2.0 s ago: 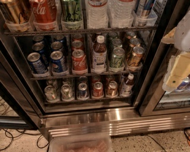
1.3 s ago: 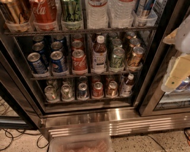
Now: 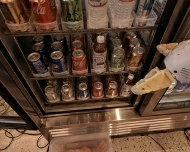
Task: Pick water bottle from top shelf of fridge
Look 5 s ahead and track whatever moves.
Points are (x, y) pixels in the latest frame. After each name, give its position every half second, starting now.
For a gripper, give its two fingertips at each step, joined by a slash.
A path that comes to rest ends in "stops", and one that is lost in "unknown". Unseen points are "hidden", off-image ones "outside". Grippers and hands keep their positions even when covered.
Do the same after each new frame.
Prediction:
robot gripper: (133, 90)/(157, 47) (118, 105)/(148, 62) (113, 104)/(149, 63) (114, 93)/(154, 56) (115, 83)/(159, 50) (126, 62)/(169, 37) (156, 34)/(183, 25) (162, 29)/(173, 24) (158, 26)/(163, 24) (149, 25)/(154, 23) (140, 24)/(144, 22)

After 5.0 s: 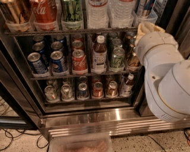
robot gripper: (140, 24)/(144, 22) (136, 22)/(141, 20) (133, 20)/(137, 19) (128, 17)/(133, 16) (123, 14)/(127, 13) (118, 12)/(128, 11) (108, 9)/(134, 10) (108, 9)/(134, 9) (109, 12)/(134, 7) (110, 14)/(135, 7) (111, 15)/(136, 6)

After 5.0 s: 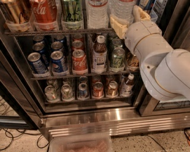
clear plastic water bottle: (122, 11) (122, 11) (122, 11) (121, 10) (121, 10) (121, 10) (121, 9) (120, 8) (120, 6) (120, 2) (120, 1)
robot gripper: (111, 15)/(136, 6) (110, 14)/(137, 4) (109, 11)/(137, 0) (107, 6)/(136, 0) (106, 4)/(135, 0) (110, 4)/(133, 0) (111, 4)/(132, 0) (110, 3)/(132, 0) (110, 0)/(131, 0) (110, 0)/(132, 0) (111, 0)/(133, 0)

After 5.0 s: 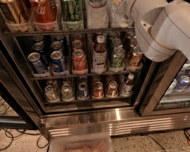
clear plastic water bottle: (120, 1) hidden hidden hidden hidden hidden (119, 4) (123, 12) (132, 15) (137, 18) (134, 29)
clear water bottle with red-edged label: (118, 7) (118, 7) (119, 8) (121, 11) stops
robot gripper: (111, 0)/(133, 0) outside outside outside outside outside (104, 0)/(126, 0) (108, 3)/(128, 0) (119, 5)/(137, 0) (124, 13)/(142, 7) (119, 38)/(138, 28)

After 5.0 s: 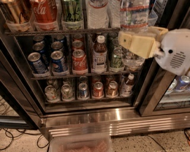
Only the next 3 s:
clear plastic water bottle: (134, 29) (128, 36) (117, 48) (104, 63) (98, 69) (91, 72) (80, 75)
robot gripper: (119, 38)/(138, 28) (114, 51)/(134, 40) (106, 66)/(125, 50) (97, 80)/(114, 61) (91, 86)/(107, 65) (85, 89)/(100, 68) (74, 93)/(88, 72)

